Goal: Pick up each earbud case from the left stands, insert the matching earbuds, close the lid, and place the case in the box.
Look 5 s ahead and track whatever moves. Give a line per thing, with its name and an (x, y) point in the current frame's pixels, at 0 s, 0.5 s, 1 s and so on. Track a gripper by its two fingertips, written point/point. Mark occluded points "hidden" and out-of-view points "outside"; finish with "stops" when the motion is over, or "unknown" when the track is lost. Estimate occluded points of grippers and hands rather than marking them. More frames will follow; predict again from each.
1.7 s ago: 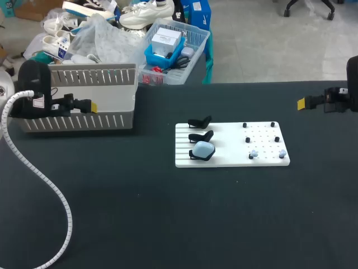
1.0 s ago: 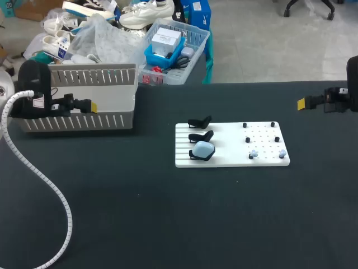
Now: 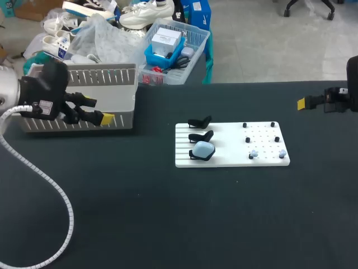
robot's left gripper: (96, 104)/(111, 119) (120, 102)/(123, 127) (144, 115)/(141, 141) (163, 127)/(162, 154) (177, 133)/(177, 160) (184, 134)/(188, 159) (190, 135)/(196, 160) (193, 140)/(199, 162) (197, 144)/(201, 158) (198, 146)/(202, 160) (199, 146)/(202, 157)

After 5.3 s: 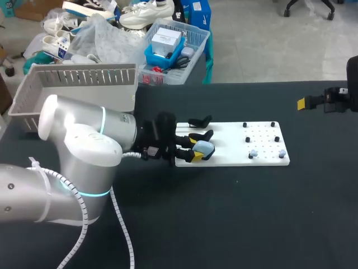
light blue earbud case: (203, 149) (202, 150) (202, 149) (202, 148) (201, 143) (200, 131) (206, 118) (217, 112) (228, 116) (238, 119) (241, 121)
robot's left gripper: (199, 148)/(202, 156) (198, 149)/(201, 157) (198, 146)/(202, 157) (199, 148)/(201, 155) (197, 142)/(200, 149) (195, 131)/(199, 137) (201, 117)/(205, 124) (214, 110)/(219, 116) (228, 118)/(232, 124) (233, 119)/(238, 126) (237, 121)/(241, 128)
robot's right gripper: (300, 107)/(324, 109) (300, 107)/(324, 109) (300, 107)/(324, 109) (300, 107)/(324, 109) (300, 107)/(324, 109) (299, 107)/(323, 108) (276, 110)/(298, 106) (267, 124)/(285, 118) (258, 128)/(274, 121) (251, 127)/(265, 119) (252, 127)/(266, 119)

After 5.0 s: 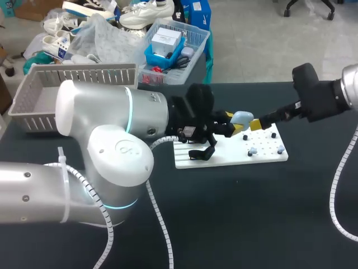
light blue earbud case: (241, 121) (242, 124) (243, 129) (242, 115) (243, 104) (243, 105) (238, 110) (233, 115) (229, 119) stops
robot's left gripper: (237, 121)/(241, 128) (238, 124)/(242, 132) (239, 130)/(243, 138) (237, 114)/(241, 122) (245, 107)/(248, 117) (241, 107)/(243, 116) (235, 114)/(237, 123) (230, 116)/(232, 124) (227, 121)/(229, 129) stops
robot's right gripper: (252, 127)/(266, 119) (253, 126)/(268, 119) (255, 123)/(270, 116) (266, 126)/(283, 116) (278, 139)/(295, 128) (283, 142)/(302, 133) (277, 142)/(297, 134) (275, 145)/(296, 138) (275, 143)/(295, 136) (273, 142)/(294, 135) (275, 148)/(296, 139)

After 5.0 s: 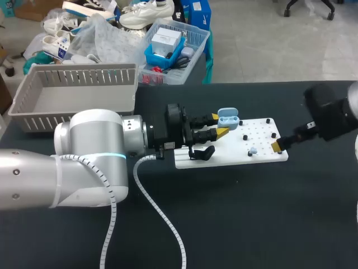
robot's right gripper: (275, 148)/(296, 139) (279, 157)/(300, 144) (278, 157)/(300, 143) (273, 157)/(296, 144) (275, 156)/(296, 142) (277, 155)/(295, 143) (277, 154)/(291, 145) stops

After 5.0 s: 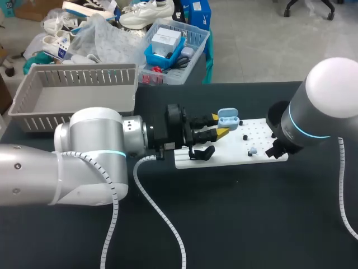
light blue earbud: hidden hidden hidden hidden hidden hidden hidden hidden (293, 151) (279, 137) (264, 125)
robot's right gripper: (278, 153)/(290, 146) (279, 154)/(288, 149) (279, 151)/(285, 147) (280, 151)/(284, 148) (278, 145)/(282, 142) (282, 144)/(286, 142) (282, 144)/(286, 141) (288, 147)/(292, 145) (293, 154)/(299, 153) (277, 138)/(283, 139) (263, 120)/(269, 122)

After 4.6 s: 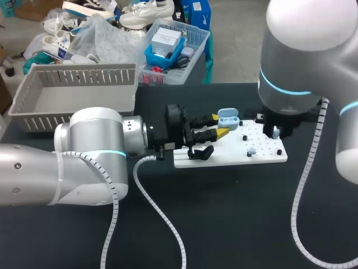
light blue earbud: (276, 133) (261, 123) (246, 114) (238, 111) (236, 112) (235, 113) (234, 114) (234, 114) (234, 115) stops
robot's right gripper: (274, 135)/(281, 135) (259, 115)/(265, 117) (244, 109)/(250, 110) (236, 111)/(242, 112) (237, 111)/(242, 113) (236, 113)/(242, 114) (236, 114)/(241, 115) (235, 114)/(241, 115) (235, 114)/(240, 115) (234, 116)/(240, 117) (233, 117)/(239, 118)

